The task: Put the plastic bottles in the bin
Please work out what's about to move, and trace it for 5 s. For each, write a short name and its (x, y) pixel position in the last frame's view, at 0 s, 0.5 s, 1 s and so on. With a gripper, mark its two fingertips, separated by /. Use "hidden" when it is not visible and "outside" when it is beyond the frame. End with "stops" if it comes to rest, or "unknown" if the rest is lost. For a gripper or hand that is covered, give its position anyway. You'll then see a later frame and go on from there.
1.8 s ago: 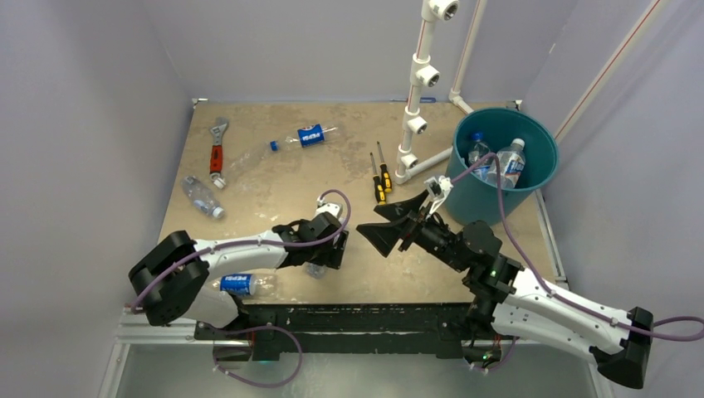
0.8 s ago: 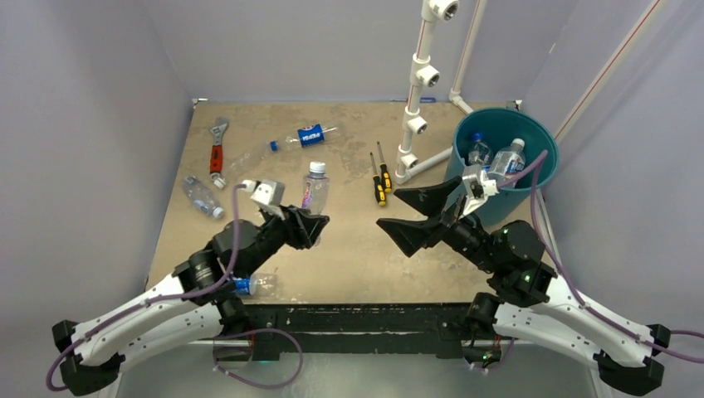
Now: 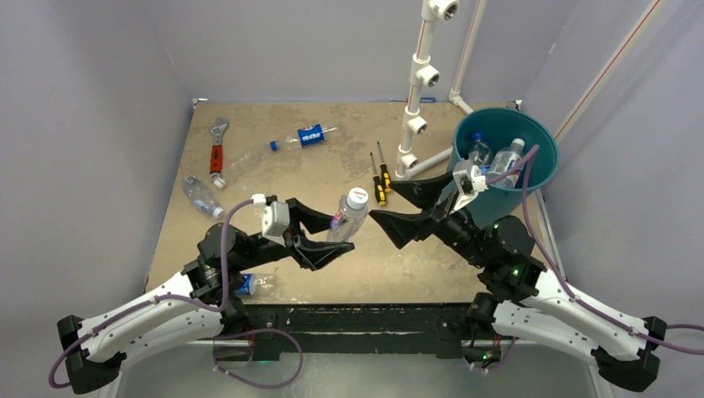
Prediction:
small clear bottle with purple label: (347, 218) (345, 224) (344, 228) (346, 230) (347, 228) (345, 226) (372, 205) (428, 171) (452, 161) (466, 158) (476, 157)
robot's left gripper: (349, 223)/(353, 243) (349, 230)/(352, 251) (349, 233)/(350, 255) (351, 236)/(353, 256) (350, 236)/(352, 256) (348, 232)/(351, 251) (329, 211)/(344, 245) (291, 193)/(324, 205) (283, 194)/(319, 202) (284, 196)/(318, 204) (296, 201)/(329, 211)
robot's right gripper: (370, 209)/(388, 182) (366, 217)/(380, 185) (370, 226)/(378, 187) (360, 203)/(372, 164) (340, 216)/(349, 182) (343, 206)/(345, 200) (367, 192)/(372, 180) (441, 137)/(455, 132) (455, 125)/(470, 124) (491, 87)/(506, 90) (513, 101)/(525, 106)

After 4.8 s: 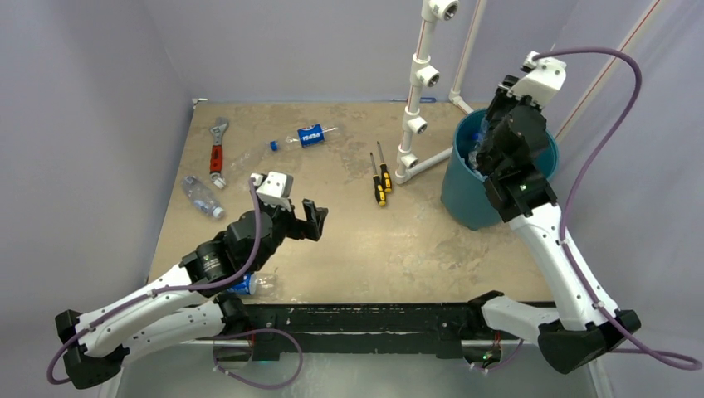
small clear bottle with purple label: (476, 156) (475, 159) (477, 163) (479, 168) (480, 170) hidden hidden hidden hidden hidden hidden
teal bin: (499, 167) (499, 167) (499, 167) (499, 167) (499, 168) (499, 169) (504, 178) (487, 192) (458, 204) (423, 207) (386, 207)
wide water bottle with blue-white label: hidden hidden hidden hidden hidden (509, 167) (516, 182) (502, 194) (481, 202) (439, 199) (393, 194)
robot's left gripper: (292, 199)/(326, 209) (296, 202)/(328, 212) (298, 203)/(330, 214) (299, 204)/(331, 214) (303, 206)/(334, 217) (303, 206)/(334, 217) (302, 205)/(333, 216) (298, 204)/(330, 215) (290, 200)/(323, 208) (275, 191)/(311, 197) (267, 188)/(304, 192)
robot's right gripper: (513, 85)/(527, 90) (495, 118)/(506, 123) (482, 129)/(502, 138) (481, 128)/(507, 139) (457, 143)/(490, 149) (443, 159)/(468, 159) (455, 159)/(457, 159) (453, 169)/(455, 169) (440, 177)/(442, 176) (424, 178)/(425, 178) (392, 181)/(393, 180)

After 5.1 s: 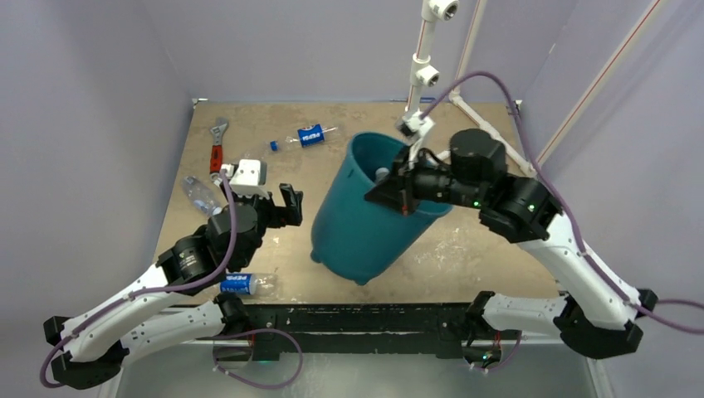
small clear bottle with purple label: hidden hidden (297, 166) hidden hidden hidden (306, 150) stops
teal bin: (376, 207) (336, 195) (328, 169) (329, 157) (333, 146) stops
clear bottle with blue cap: hidden hidden (309, 158) hidden hidden hidden (317, 142) stops
wide water bottle with blue-white label: (380, 192) (342, 183) (336, 165) (339, 154) (343, 139) stops
robot's left gripper: (263, 188)/(300, 192) (228, 189)/(266, 186) (217, 192)/(254, 186) (222, 193)/(258, 186) (223, 193)/(260, 186) (231, 192)/(270, 188) (240, 199)/(278, 192) (204, 210)/(229, 185) (187, 213)/(203, 185) (194, 214)/(213, 190) (198, 211)/(210, 195)
robot's right gripper: (367, 192)/(368, 191) (304, 200)/(305, 198) (288, 179)/(288, 177) (299, 155)/(300, 153) (287, 154)/(304, 135) (295, 157)/(323, 130) (361, 221)/(385, 192) (359, 243)/(377, 216) (359, 259)/(373, 233) stops

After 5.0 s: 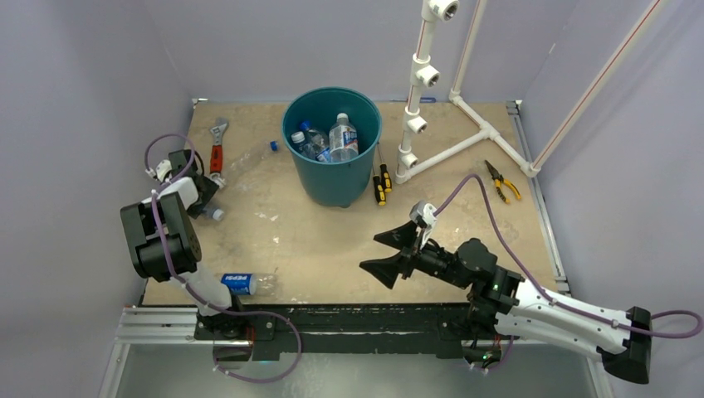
bluish crumpled bottle with white cap: (202, 199) (212, 157) (222, 115) (232, 117) (241, 119) (250, 123) (280, 130) (339, 150) (326, 161) (302, 161) (308, 167)
robot's left gripper: (198, 212)/(210, 195) (195, 175)/(205, 156) (229, 120)/(235, 113) (254, 117)/(258, 123) (261, 122)/(263, 129) (263, 125)/(265, 131) (252, 108)/(275, 121) (261, 97)/(296, 144) (283, 127)/(304, 176) (291, 138)/(305, 179) (298, 146)/(304, 172)
robot's right gripper: (360, 262)/(373, 237) (348, 257)/(362, 231) (326, 252)/(336, 222) (288, 194)/(305, 165) (264, 172)/(282, 151) (263, 167)/(271, 158) (300, 171)/(309, 161) (369, 186)/(379, 176) (372, 201)/(380, 189) (325, 185)/(334, 173) (331, 183)/(339, 171)

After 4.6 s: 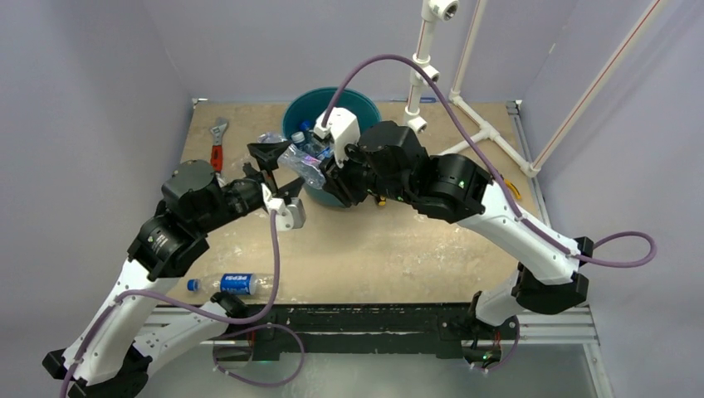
bluish crumpled bottle with white cap: (297, 161) (312, 169) (314, 169) (319, 141) (320, 107) (318, 91) (335, 102) (356, 126) (354, 132) stops
robot's left gripper: (294, 143)/(304, 178) (302, 151)/(306, 168) (308, 157)/(310, 169) (312, 145)/(318, 157) (332, 122)/(341, 128) (329, 99)/(336, 100) (343, 106)/(350, 106) (346, 109)/(362, 112) (327, 98)/(351, 101) (230, 138)/(265, 124) (233, 228)/(262, 207)
robot's right gripper: (325, 184)/(334, 172) (332, 183)/(341, 170) (327, 187)/(345, 161) (383, 196)/(409, 157) (382, 215)/(407, 187) (373, 226)/(396, 201) (388, 218)/(413, 196) (396, 210)/(424, 191) (397, 209)/(427, 191) (377, 224)/(402, 201) (363, 237)/(385, 211)

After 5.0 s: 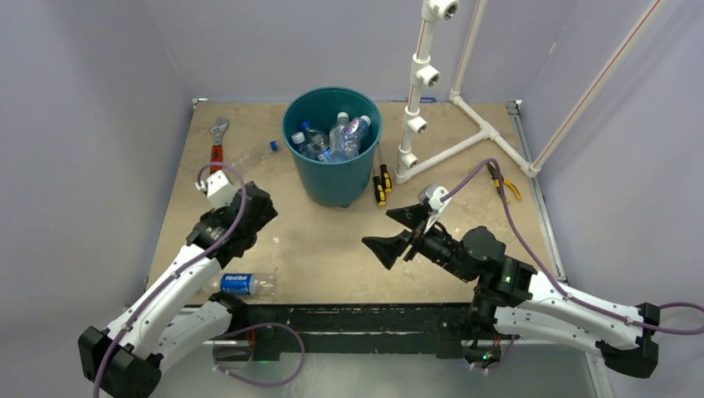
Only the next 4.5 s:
transparent unlabelled bottle: (242, 165) (242, 165) (242, 165) (242, 165) (243, 164) (243, 156) (231, 147) (248, 174) (282, 217) (310, 246)
robot's left gripper: (233, 228)/(263, 207) (223, 207)/(227, 176) (236, 180)/(234, 152) (240, 173)/(237, 152) (241, 165)/(239, 157) (239, 163)/(238, 156) (215, 151)/(215, 143) (236, 175)/(243, 170) (278, 214)/(284, 212) (303, 239)/(309, 237)
robot's right gripper: (363, 237)/(385, 211) (360, 244)/(381, 216) (359, 245)/(379, 218) (357, 246)/(377, 219) (361, 245)/(381, 219) (365, 244)/(386, 218) (370, 243)/(391, 217) (366, 233)/(389, 208) (354, 241)/(376, 215) (349, 257)/(370, 237)

